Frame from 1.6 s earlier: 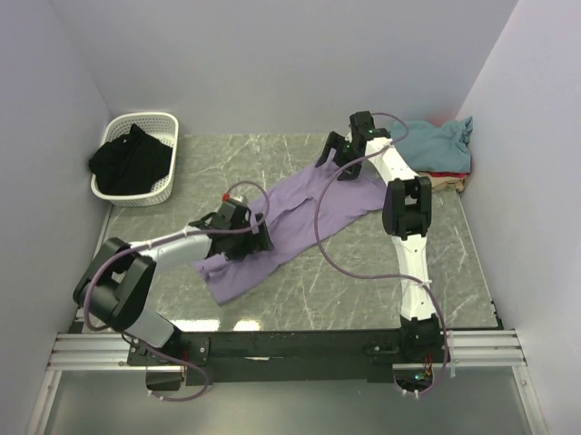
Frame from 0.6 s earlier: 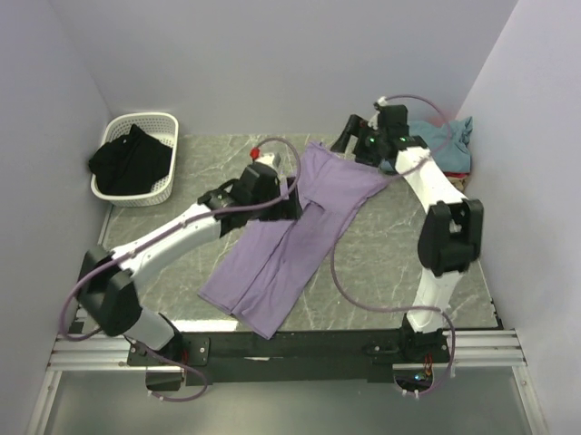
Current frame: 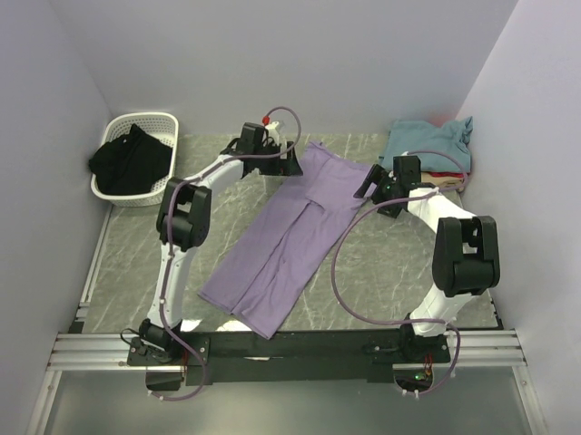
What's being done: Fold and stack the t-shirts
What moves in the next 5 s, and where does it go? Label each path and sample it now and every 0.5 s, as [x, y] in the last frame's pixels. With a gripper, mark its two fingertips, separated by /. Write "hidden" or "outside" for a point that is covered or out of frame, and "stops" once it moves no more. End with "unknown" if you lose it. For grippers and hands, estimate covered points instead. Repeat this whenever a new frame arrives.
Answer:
purple t-shirt: [290, 237] [290, 237] [290, 236] [288, 233] [277, 227] stops
robot's left gripper: [282, 173]/[302, 174] [291, 171]/[306, 172] [306, 176]/[310, 176] [303, 173]/[303, 173] [270, 161]/[270, 161] [253, 156]/[268, 150] [275, 142]/[284, 139] [280, 161]/[292, 157] [273, 162]/[288, 160] stops
robot's right gripper: [356, 196]/[377, 210] [353, 197]/[374, 211] [351, 202]/[371, 216] [351, 207]/[372, 222] [352, 206]/[373, 221] [351, 206]/[372, 221] [348, 209]/[368, 223] [347, 207]/[367, 222] stops

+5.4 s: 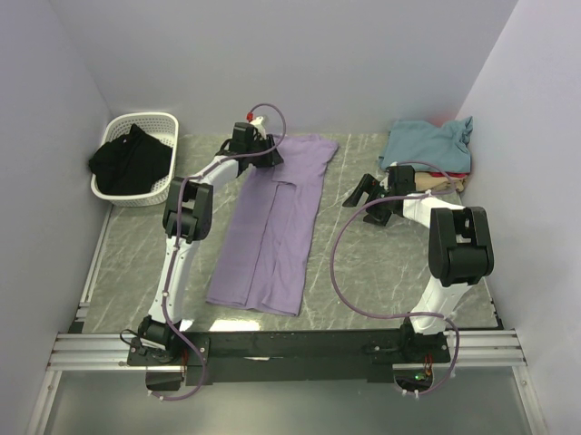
purple t-shirt: [273, 226] [274, 226] [274, 226] [273, 227] [273, 227] [273, 227] [273, 227] [275, 226] [278, 232] [281, 239] [282, 241]
robot's left gripper: [276, 162]/[284, 162] [281, 163]/[281, 163] [278, 154]/[278, 154] [264, 157]/[285, 155] [230, 201]/[256, 195] [215, 259]/[242, 248] [206, 278]/[232, 263] [227, 276]/[228, 276] [241, 301]/[241, 301] [234, 295]/[257, 284] [227, 211]/[255, 201]
robot's right gripper: [344, 205]/[363, 218] [344, 205]/[363, 218] [344, 205]/[362, 218] [342, 205]/[361, 218] [314, 239]/[334, 248] [303, 282]/[322, 286] [284, 289]/[304, 293] [297, 295]/[297, 295] [320, 300]/[320, 300] [327, 290]/[343, 293] [332, 230]/[354, 236]

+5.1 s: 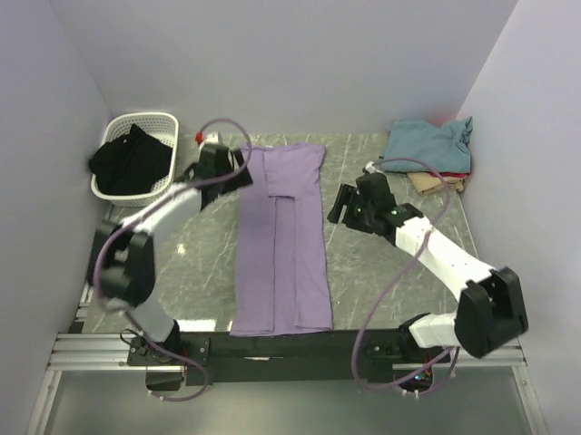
robot's left gripper: [223, 188]/[250, 178] [232, 162]/[251, 154] [238, 155]/[253, 148] [250, 152]/[250, 151] [239, 146]/[254, 139] [234, 138]/[251, 131] [262, 152]/[276, 147] [263, 160]/[278, 154] [252, 175]/[270, 169] [257, 162]/[274, 157] [260, 158]/[276, 153]
robot's right gripper: [328, 217]/[350, 224] [321, 211]/[340, 217] [321, 206]/[339, 213] [320, 209]/[337, 216] [319, 210]/[336, 217] [331, 206]/[349, 213] [337, 210]/[355, 218] [336, 210]/[354, 218] [338, 220]/[356, 227] [339, 222]/[357, 229] [336, 225]/[354, 232]

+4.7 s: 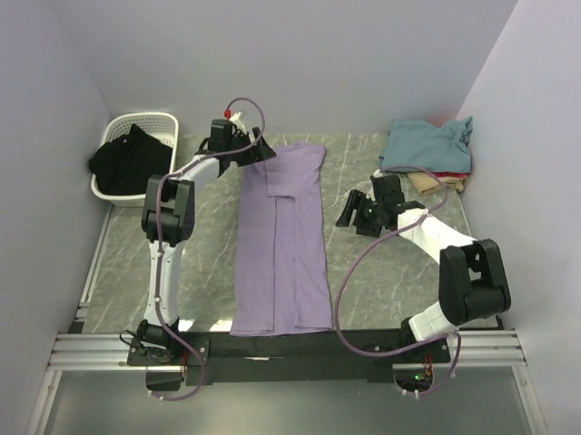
robot's left gripper: [259, 160]/[276, 155] [260, 161]/[276, 156] [263, 161]/[279, 156] [267, 160]/[278, 157] [270, 161]/[277, 159] [272, 160]/[272, 160] [271, 152]/[271, 152] [268, 154]/[273, 153] [266, 160]/[272, 159] [268, 162]/[268, 162] [265, 163]/[265, 163]
robot's right gripper: [337, 224]/[356, 231] [335, 225]/[354, 232] [334, 228]/[352, 235] [333, 228]/[352, 236] [333, 229]/[351, 236] [332, 230]/[350, 237] stops

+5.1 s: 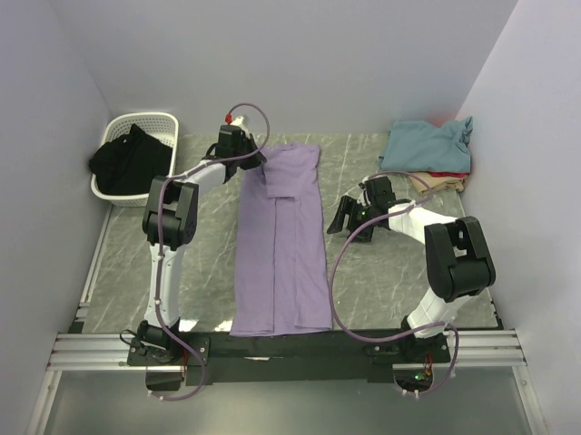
purple t-shirt: [281, 241] [281, 241] [281, 241] [281, 241] [281, 241] [281, 241] [281, 233] [281, 215] [281, 210] [281, 206] [281, 205]
robot's left gripper: [266, 160]/[266, 160] [246, 181]/[268, 173] [242, 259]/[269, 253] [229, 314]/[256, 303] [236, 318]/[259, 308] [244, 319]/[244, 319] [250, 301]/[250, 301] [243, 265]/[244, 265] [249, 237]/[249, 236] [246, 221]/[250, 220] [233, 215]/[259, 205]
robot's right gripper: [329, 231]/[347, 239] [331, 236]/[351, 243] [331, 279]/[352, 284] [325, 312]/[345, 319] [319, 312]/[338, 318] [322, 325]/[323, 325] [318, 301]/[318, 301] [317, 259]/[317, 259] [317, 236]/[317, 236] [313, 220]/[314, 220] [307, 212]/[320, 212]

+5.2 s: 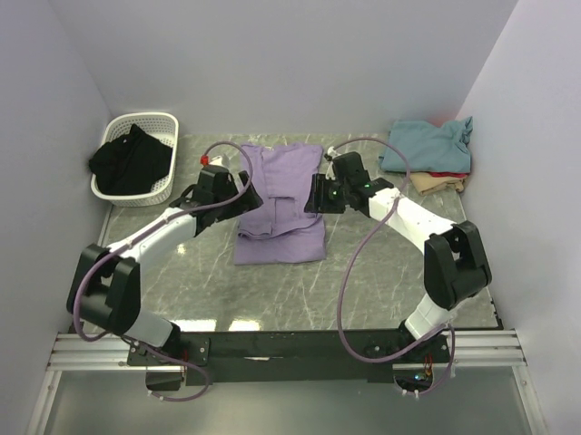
robot's left gripper: [236, 211]/[262, 201] [241, 238]/[267, 230] [247, 242]/[273, 234] [250, 224]/[276, 217] [246, 205]/[271, 197] [231, 216]/[258, 208] [222, 261]/[247, 251] [236, 254]/[257, 246] [241, 256]/[260, 249] [245, 259]/[257, 253] [250, 260]/[250, 260]
robot's right gripper: [305, 210]/[318, 210] [297, 230]/[309, 230] [295, 235]/[308, 235] [297, 221]/[310, 222] [303, 203]/[316, 204] [313, 217]/[329, 218] [320, 255]/[336, 257] [312, 250]/[327, 253] [309, 249]/[320, 253] [312, 256]/[315, 257] [314, 257]/[315, 258]

